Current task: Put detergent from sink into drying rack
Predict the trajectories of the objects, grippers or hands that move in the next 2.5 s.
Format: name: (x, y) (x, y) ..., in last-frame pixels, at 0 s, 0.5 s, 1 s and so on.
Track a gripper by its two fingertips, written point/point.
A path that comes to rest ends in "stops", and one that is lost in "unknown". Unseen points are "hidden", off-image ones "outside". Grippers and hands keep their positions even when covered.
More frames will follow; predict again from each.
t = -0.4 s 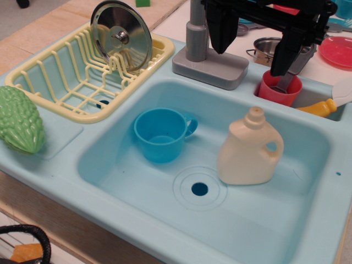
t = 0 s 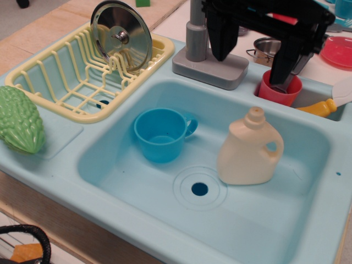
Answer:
cream detergent bottle: (249, 152) (249, 152) (249, 152) (247, 142) (232, 97) (162, 46)
black robot gripper: (221, 61)/(276, 85) (232, 83)/(267, 114) (244, 105)/(259, 143) (246, 130)/(247, 148) (237, 82)/(239, 97) (169, 29)/(168, 42)

